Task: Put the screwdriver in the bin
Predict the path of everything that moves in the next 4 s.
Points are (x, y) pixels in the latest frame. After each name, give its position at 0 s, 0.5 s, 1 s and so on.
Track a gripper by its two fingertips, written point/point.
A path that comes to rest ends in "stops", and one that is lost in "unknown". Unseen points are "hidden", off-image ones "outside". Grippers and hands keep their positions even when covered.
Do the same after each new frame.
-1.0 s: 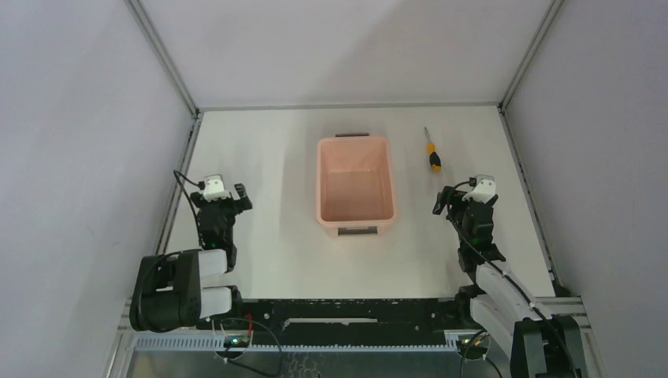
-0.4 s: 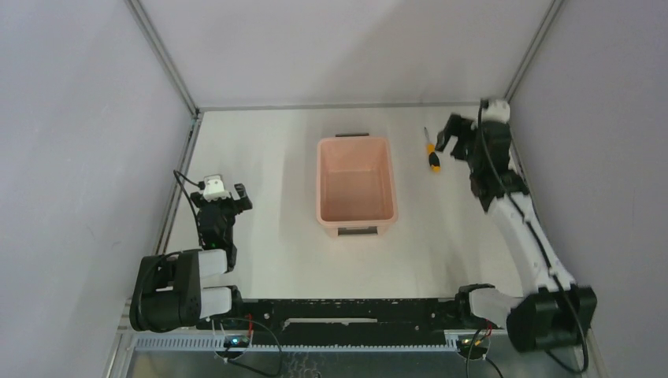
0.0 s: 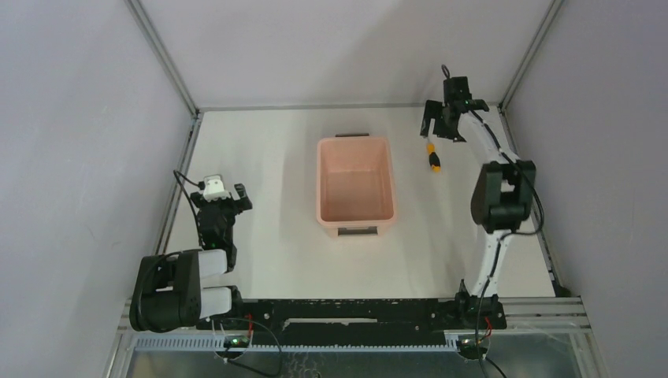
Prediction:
yellow and black screwdriver: (432, 152) (432, 152) (444, 135) (391, 145) (366, 182) (357, 202) stops
right gripper: (424, 135)/(454, 140) (424, 158)/(444, 160) (440, 144)/(449, 145) (387, 151)/(397, 152) (360, 188)/(371, 188) (343, 203)/(367, 203) (349, 162)/(383, 165) (409, 152)/(441, 159) (453, 152)/(482, 162)

